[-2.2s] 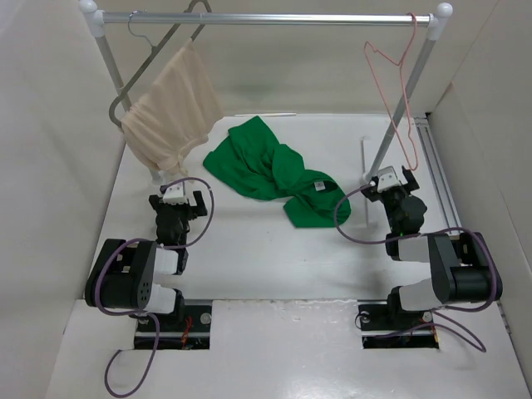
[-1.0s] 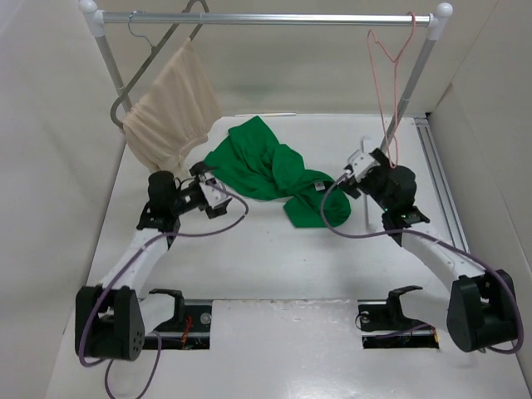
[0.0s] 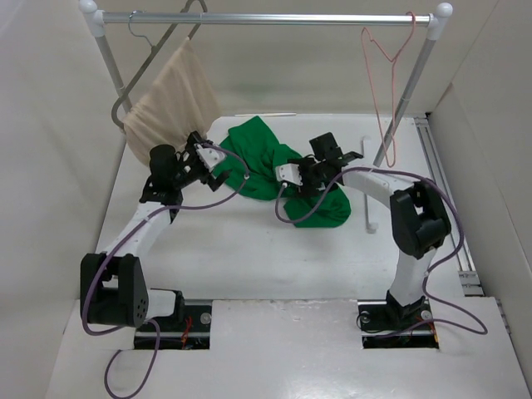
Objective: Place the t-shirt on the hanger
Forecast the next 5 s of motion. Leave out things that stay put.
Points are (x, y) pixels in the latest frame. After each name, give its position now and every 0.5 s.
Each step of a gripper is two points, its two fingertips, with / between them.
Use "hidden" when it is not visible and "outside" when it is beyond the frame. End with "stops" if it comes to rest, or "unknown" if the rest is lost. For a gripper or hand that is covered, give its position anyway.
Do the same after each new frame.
pink wire hanger: (383, 86) (396, 91) (387, 87) (394, 91) stops
robot's left gripper: (213, 142)/(232, 168) (214, 137)/(233, 163) (226, 152)/(240, 177) (239, 157)/(255, 183) (253, 165)/(262, 183) (263, 168)/(273, 189) (274, 176)/(275, 177) (273, 171)/(274, 174) (266, 171)/(275, 187) (268, 165)/(276, 175) (269, 180)/(270, 181)
robot's right gripper: (298, 193)/(294, 173) (289, 193)/(288, 183) (288, 180)/(288, 180) (256, 175)/(256, 175) (260, 174)/(260, 174) (265, 173)/(265, 173) (270, 172)/(270, 172) (277, 163)/(277, 163) (278, 160)/(278, 160) (277, 161)/(277, 161) (280, 175)/(288, 146)

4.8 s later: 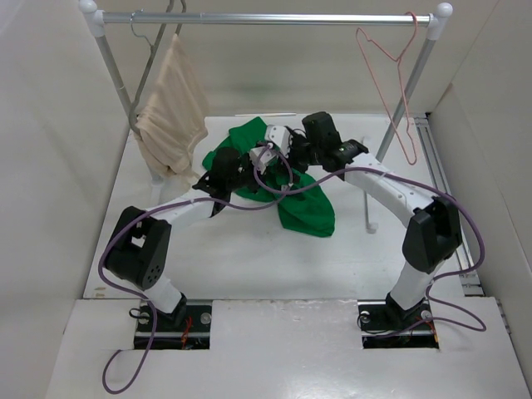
green t-shirt: (272, 178) (271, 178) (267, 180) (266, 181) (265, 181) (265, 181) (264, 183) (263, 185) stops
pink wire hanger: (392, 86) (390, 91) (386, 87) (384, 90) (369, 83) (351, 70) (333, 184) (324, 204) (313, 204) (305, 192) (303, 199)
robot's left gripper: (271, 173)/(271, 174) (266, 174)/(267, 175) (259, 181)/(260, 182) (258, 184)/(259, 185) (257, 186)/(258, 187) (257, 187)/(258, 188) (250, 186)/(251, 186) (242, 192)/(243, 192) (243, 192)/(245, 192) (259, 178)/(261, 178) (257, 179)/(258, 179)
robot's right gripper: (278, 174)/(284, 151) (297, 147)/(312, 114) (375, 65)/(416, 36) (375, 87)/(403, 72) (383, 86)/(383, 86) (367, 75)/(367, 75) (344, 189)/(344, 189) (338, 208)/(338, 208) (330, 207)/(330, 207) (318, 190)/(318, 190) (313, 206)/(313, 206)

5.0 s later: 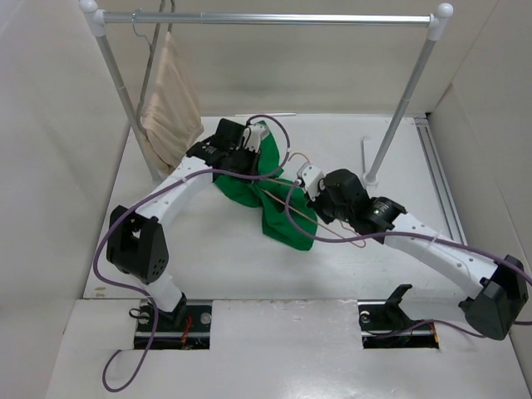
pink wire hanger: (303, 199) (298, 221) (298, 222) (299, 221) (303, 207) (308, 183) (303, 177) (299, 177) (291, 178) (286, 179) (284, 179)
robot's left gripper: (257, 179)/(258, 179) (227, 181)/(240, 193) (223, 208)/(229, 216) (226, 213)/(227, 215) (247, 172)/(248, 173) (269, 168)/(270, 169) (281, 160)/(282, 161) (286, 160)/(286, 161) (259, 146)/(269, 160) (253, 137)/(260, 167) (267, 140)/(263, 168)
robot's right gripper: (313, 206)/(313, 206) (306, 221)/(306, 221) (309, 222)/(309, 222) (309, 220)/(309, 220) (315, 204)/(315, 204) (328, 184)/(328, 184) (321, 178)/(321, 178) (313, 176)/(313, 176) (309, 175)/(309, 175) (306, 179)/(306, 179) (303, 185)/(303, 185)

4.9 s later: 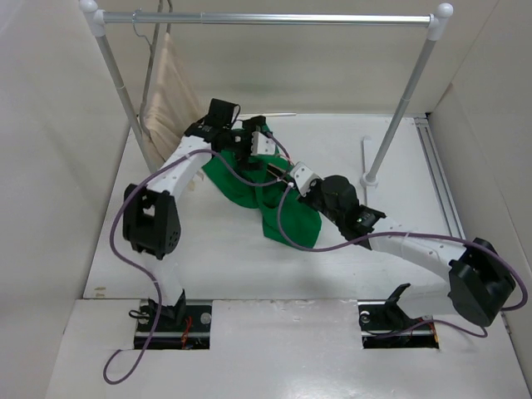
green t-shirt: (265, 185) (264, 185) (263, 185) (261, 185) (261, 185) (257, 184) (261, 189) (266, 192) (268, 193) (263, 195) (263, 196)
pink wire hanger: (284, 179) (282, 178) (274, 167) (273, 155) (273, 155) (270, 158) (270, 167) (274, 179) (272, 182) (269, 194) (273, 186)
robot's left gripper: (265, 134)/(263, 164) (264, 165)/(263, 168) (263, 169)/(263, 170) (259, 162)/(260, 163) (251, 170)/(252, 171) (249, 177)/(250, 178) (238, 182)/(238, 183) (237, 196)/(237, 198) (235, 198)/(235, 199) (242, 216)/(242, 218) (243, 216)/(243, 217)
robot's right gripper: (304, 184)/(304, 184) (299, 181)/(299, 181) (292, 171)/(292, 171) (311, 164)/(332, 148) (291, 197)/(305, 186) (276, 218)/(283, 212) (311, 210)/(311, 210) (338, 197)/(338, 197) (337, 195)/(338, 194) (308, 203)/(320, 194) (288, 188)/(298, 182)

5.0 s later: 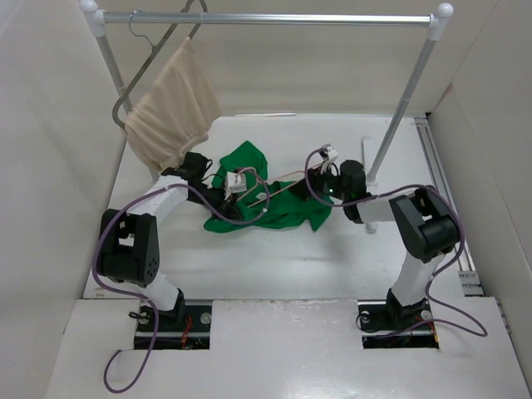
pink wire hanger: (274, 185) (252, 170) (253, 172) (287, 166) (281, 166) (272, 177) (271, 178) (272, 176) (279, 177) (291, 175) (277, 170)
robot's left gripper: (243, 216)/(243, 217) (240, 200)/(241, 201) (238, 200)/(239, 200) (247, 197)/(247, 199) (245, 202)/(246, 204) (252, 191)/(253, 193) (251, 193)/(251, 194) (251, 192)/(251, 193) (251, 193)/(251, 194) (253, 194)/(253, 195) (253, 196)/(254, 198)
robot's right gripper: (288, 188)/(298, 182) (277, 183)/(290, 176) (281, 194)/(288, 190) (318, 193)/(325, 188) (310, 188)/(318, 183) (299, 194)/(306, 188) (301, 195)/(314, 185) (298, 194)/(306, 188) (306, 203)/(313, 198) (322, 198)/(329, 193) (306, 192)/(313, 186)

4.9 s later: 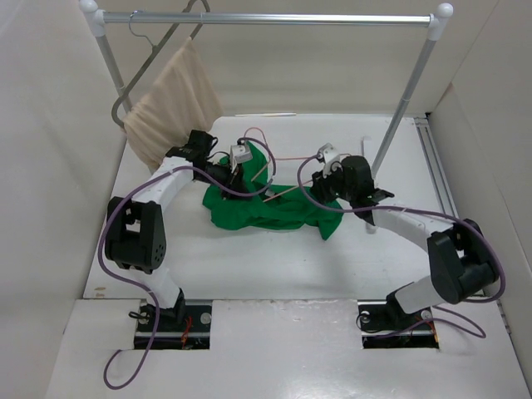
green t-shirt: (265, 198) (265, 198) (264, 198) (264, 197) (264, 197) (264, 197) (264, 197) (270, 196) (273, 197) (277, 198) (282, 198)
pink wire hanger: (277, 170) (275, 168) (276, 166) (277, 163) (274, 163) (271, 163) (270, 162) (274, 177) (276, 186) (280, 185) (284, 183)
robot's left gripper: (252, 197)/(253, 198) (257, 191)/(257, 192) (255, 185)/(255, 186) (254, 183)/(254, 184) (252, 190)/(253, 190) (252, 187)/(253, 188) (252, 186)/(252, 187) (247, 198)/(247, 199) (242, 199)/(242, 200) (244, 193)/(244, 194) (243, 182)/(243, 184)
robot's right gripper: (309, 190)/(316, 184) (303, 196)/(310, 190) (308, 197)/(323, 182) (324, 201)/(335, 191) (303, 197)/(310, 192) (301, 191)/(308, 187) (296, 200)/(302, 195) (330, 189)/(330, 189) (337, 195)/(337, 195) (339, 195)/(339, 195) (335, 198)/(335, 198)

